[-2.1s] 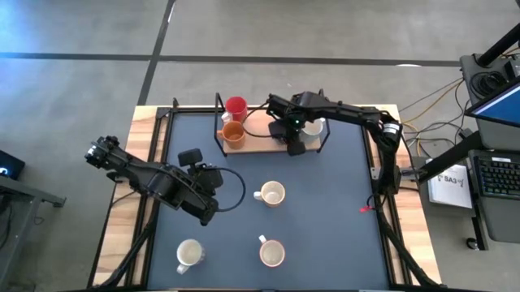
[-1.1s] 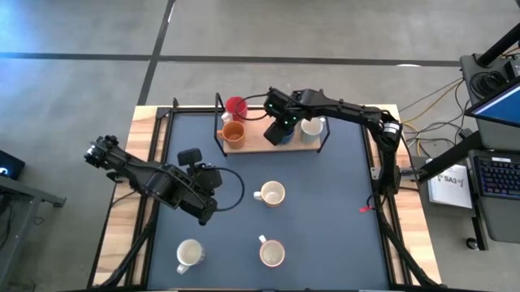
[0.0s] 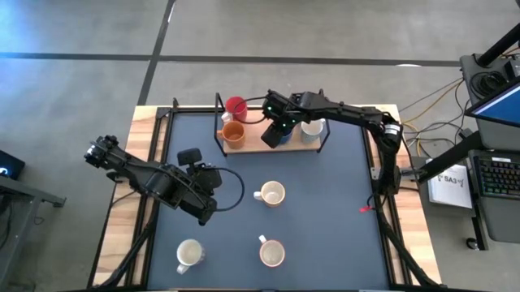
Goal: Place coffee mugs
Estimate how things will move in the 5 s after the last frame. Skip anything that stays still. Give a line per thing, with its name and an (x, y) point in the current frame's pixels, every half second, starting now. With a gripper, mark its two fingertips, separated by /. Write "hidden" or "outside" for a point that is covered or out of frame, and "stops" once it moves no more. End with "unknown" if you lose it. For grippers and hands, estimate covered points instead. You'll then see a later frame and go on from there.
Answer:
blue mug: (283, 133) hidden hidden hidden hidden (285, 114) stops
robot's right gripper: (272, 132)/(275, 127) (270, 135)/(273, 131) (273, 136)/(273, 135) (278, 131)/(279, 130) (280, 124)/(280, 124) (280, 120)/(280, 120) (279, 120)/(279, 120) (279, 120)/(280, 118) (283, 121)/(283, 119) (282, 117)/(282, 114) (282, 115)/(282, 111)

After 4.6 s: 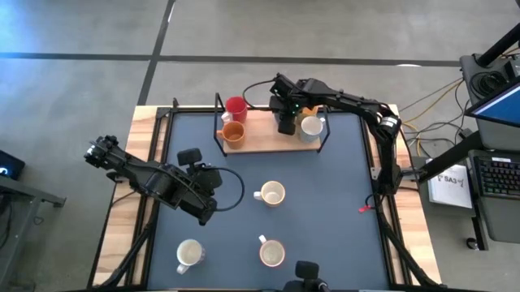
cream mug: (271, 194) (271, 194) (271, 194) (271, 194) (271, 194) (271, 194) hidden hidden hidden (291, 172) hidden
robot's left gripper: (213, 173)/(216, 180) (214, 173)/(216, 180) (216, 176)/(218, 183) (217, 192)/(220, 200) (217, 207)/(218, 215) stops
robot's right gripper: (281, 117)/(282, 114) (282, 113)/(283, 110) (278, 149)/(278, 147) (279, 194)/(278, 191) (282, 205)/(280, 200) (279, 205)/(277, 202) (280, 203)/(280, 203) (284, 181)/(284, 181) (284, 179)/(285, 176) (297, 180)/(296, 175) (301, 182)/(299, 177)

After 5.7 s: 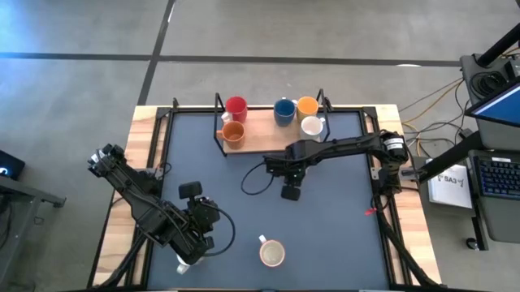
robot's right gripper: (291, 182)/(291, 181) (296, 184)/(295, 178) (295, 184)/(294, 180) (291, 182)/(291, 182) (284, 177)/(284, 177) (287, 171)/(287, 171) (288, 168)/(289, 167) (307, 175)/(306, 169) (305, 173)/(302, 167) (301, 175)/(297, 170) (295, 180)/(295, 180)

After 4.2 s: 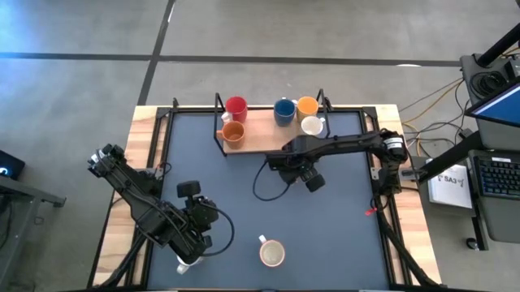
cream mug: (295, 169) (294, 168) (293, 163) (289, 144) (290, 141) (290, 137) (291, 134) stops
robot's left gripper: (213, 206)/(215, 213) (213, 206)/(215, 213) (213, 206)/(215, 213) (213, 206)/(215, 213) (213, 205)/(214, 212) (213, 205)/(214, 213) (213, 205)/(214, 213) (213, 205)/(214, 213) (213, 205)/(214, 213) (208, 212)/(210, 219) (193, 227)/(196, 233)
robot's right gripper: (304, 173)/(300, 168) (298, 175)/(296, 171) (288, 176)/(288, 175) (280, 147)/(280, 146) (282, 140)/(282, 140) (279, 141)/(282, 139) (279, 140)/(281, 137) (277, 135)/(279, 132) (277, 132)/(279, 130) (277, 145)/(278, 143) (287, 165)/(288, 162)

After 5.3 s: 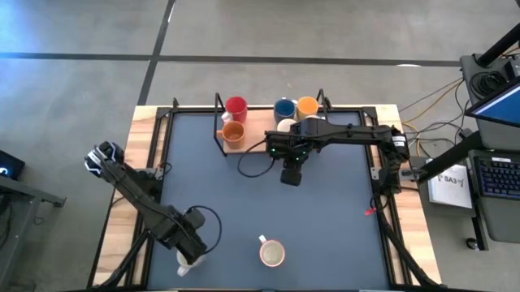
white mug: (190, 257) (190, 261) (190, 260) (190, 260) (190, 251) (206, 220) (223, 189) (230, 176) (234, 173) (235, 169) (234, 168)
robot's left gripper: (182, 237)/(186, 242) (180, 242)/(184, 248) (175, 257)/(180, 262) (178, 258)/(183, 262) (188, 245)/(188, 245) (213, 203)/(213, 204) (227, 175)/(227, 175) (227, 168)/(227, 169) (231, 165)/(232, 168) (232, 156)/(235, 161) (232, 169)/(234, 175)
robot's right gripper: (288, 165)/(289, 162) (288, 165)/(289, 162) (288, 165)/(289, 162) (288, 165)/(288, 162) (288, 165)/(288, 162) (291, 166)/(291, 163) (291, 166)/(292, 163) (292, 166)/(293, 163) (293, 166)/(293, 163) (296, 169)/(296, 166) (283, 212)/(283, 209)

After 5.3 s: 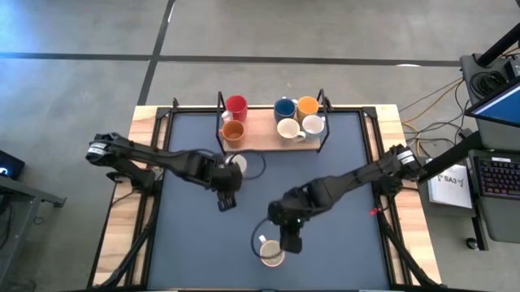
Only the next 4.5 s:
white mug with pink rim: (271, 252) (271, 252) (272, 252) (274, 250) (275, 250) (274, 244) (270, 211) (269, 176) (270, 168) (270, 168)
robot's left gripper: (231, 183)/(233, 189) (225, 193)/(226, 200) stops
robot's right gripper: (281, 234)/(281, 231) (281, 248)/(281, 243) (276, 248)/(277, 242) (278, 246)/(279, 241) (278, 241)/(278, 239) (277, 238)/(277, 238) (271, 203)/(271, 203) (271, 164)/(271, 164) (272, 158)/(272, 157) (273, 158)/(273, 158)

